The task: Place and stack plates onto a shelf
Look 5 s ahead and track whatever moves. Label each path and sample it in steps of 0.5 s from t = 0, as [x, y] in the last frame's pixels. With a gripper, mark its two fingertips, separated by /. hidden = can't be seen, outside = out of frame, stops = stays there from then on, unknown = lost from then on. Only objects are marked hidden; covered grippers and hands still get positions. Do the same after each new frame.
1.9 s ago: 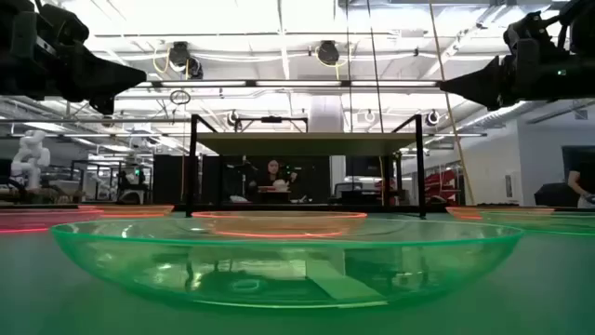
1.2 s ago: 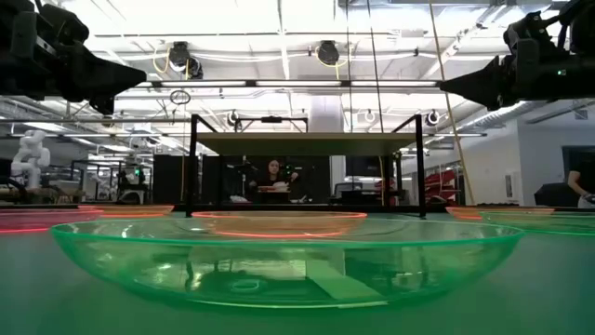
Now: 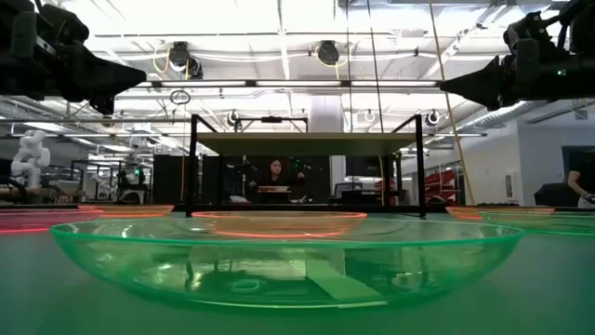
robot's right gripper: [444, 97]/[444, 97] [444, 97]/[444, 97] [444, 97]/[444, 97] [444, 97]/[444, 97] [445, 82]/[445, 82] [440, 92]/[440, 92] [443, 103]/[443, 103] [426, 108]/[426, 108] [409, 90]/[409, 90] [400, 116]/[395, 117] [378, 164]/[358, 161]

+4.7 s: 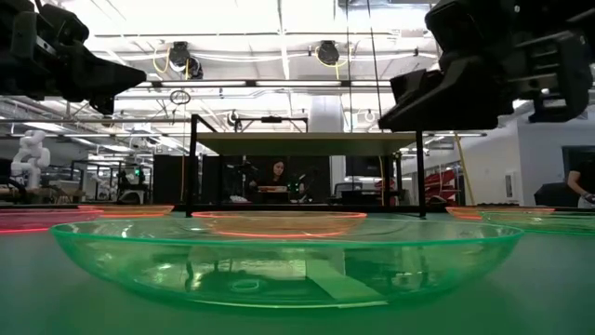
translucent orange plate: [280, 224] [278, 224] [275, 224] [283, 212] [291, 200] [320, 219] [324, 220] [322, 220] [319, 220] [322, 201] [336, 154]
robot's right gripper: [395, 120]/[382, 122] [384, 209]/[360, 199] [381, 219]/[361, 206] [369, 212]/[352, 198] [357, 235]/[347, 222] [354, 203]/[354, 203] [371, 178]/[368, 175] [386, 207]/[372, 194] [384, 212]/[375, 202] [372, 229]/[370, 227] [356, 121]/[356, 121]

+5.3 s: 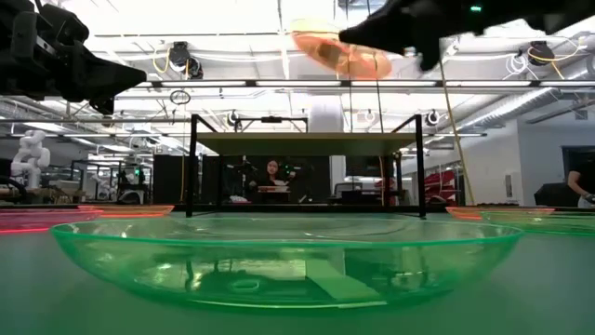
translucent orange plate: [341, 50] [356, 96] [355, 115] [356, 133] [366, 133] stops
robot's left gripper: [145, 76]/[144, 75] [145, 76]/[144, 75] [145, 77]/[144, 76] [145, 77]/[144, 76] [145, 77]/[144, 76] [145, 77]/[144, 76] [145, 77]/[144, 76] [145, 77]/[144, 76] [145, 77]/[144, 76] [145, 63]/[144, 61] outside
robot's right gripper: [345, 37]/[345, 37] [346, 87]/[346, 87] [345, 104]/[345, 104] [340, 128]/[340, 128] [336, 106]/[340, 102] [351, 69]/[351, 75] [386, 37]/[381, 47] [392, 6]/[390, 16] outside outside outside

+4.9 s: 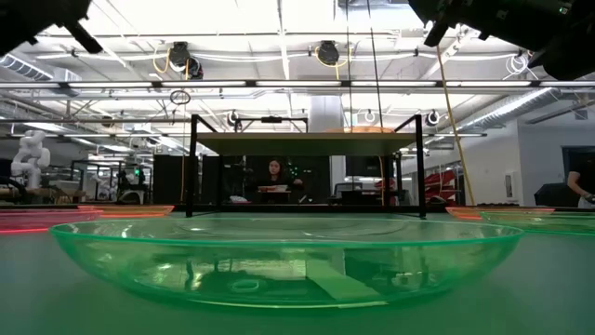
translucent green plate: [287, 262] [287, 262] [287, 262] [287, 262] [287, 262] [287, 262] [311, 216] [340, 191] [351, 240] [353, 249] [353, 249]
robot's left gripper: outside outside [235, 30]/[234, 29] [214, 132]/[211, 131] [209, 155]/[204, 150] [204, 172]/[202, 166] [185, 237]/[183, 230] [205, 233]/[202, 228] [182, 199]/[175, 199] [189, 90]/[174, 89] [192, 35]/[167, 38]

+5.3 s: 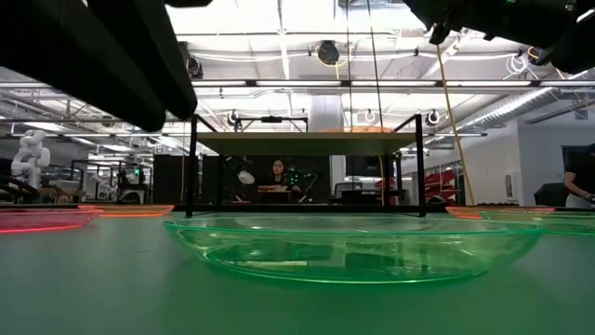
translucent green plate: [353, 249] [353, 249] [359, 247] [360, 246] [366, 190] [375, 96] [356, 81] [351, 91] [349, 100] [353, 103] [354, 103]
robot's left gripper: [188, 110]/[161, 121] [198, 209]/[167, 229] [220, 193]/[195, 211] [229, 209]/[207, 226] [238, 258]/[232, 263] [327, 106]/[327, 106] [331, 74]/[331, 75] [345, 85]/[345, 86] [340, 100]/[340, 101] [342, 103]/[342, 104] [344, 98]/[344, 99]
robot's right gripper: outside outside outside outside outside outside outside outside/[433, 3] outside stops

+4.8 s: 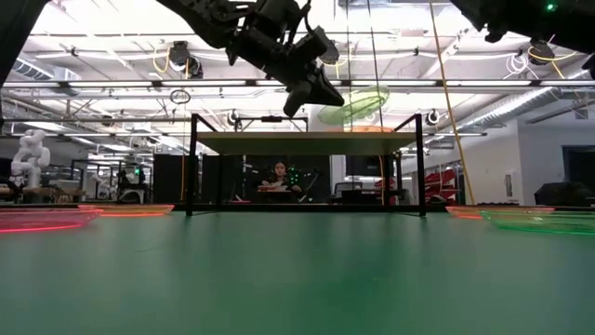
translucent green plate: [353, 105] [354, 100] [352, 103] [351, 106] [357, 114] [364, 125] [368, 131] stops
robot's left gripper: [343, 100]/[343, 101] [345, 97]/[344, 98] [344, 98]/[344, 99] [344, 100]/[344, 101] [344, 101]/[344, 102] [343, 99]/[344, 103] [330, 67]/[331, 70] [307, 44]/[305, 44] [305, 46]/[304, 44] [279, 44]/[277, 40] [281, 39]/[278, 36]
robot's right gripper: outside outside outside outside outside outside outside outside outside outside [435, 9]/[438, 16]

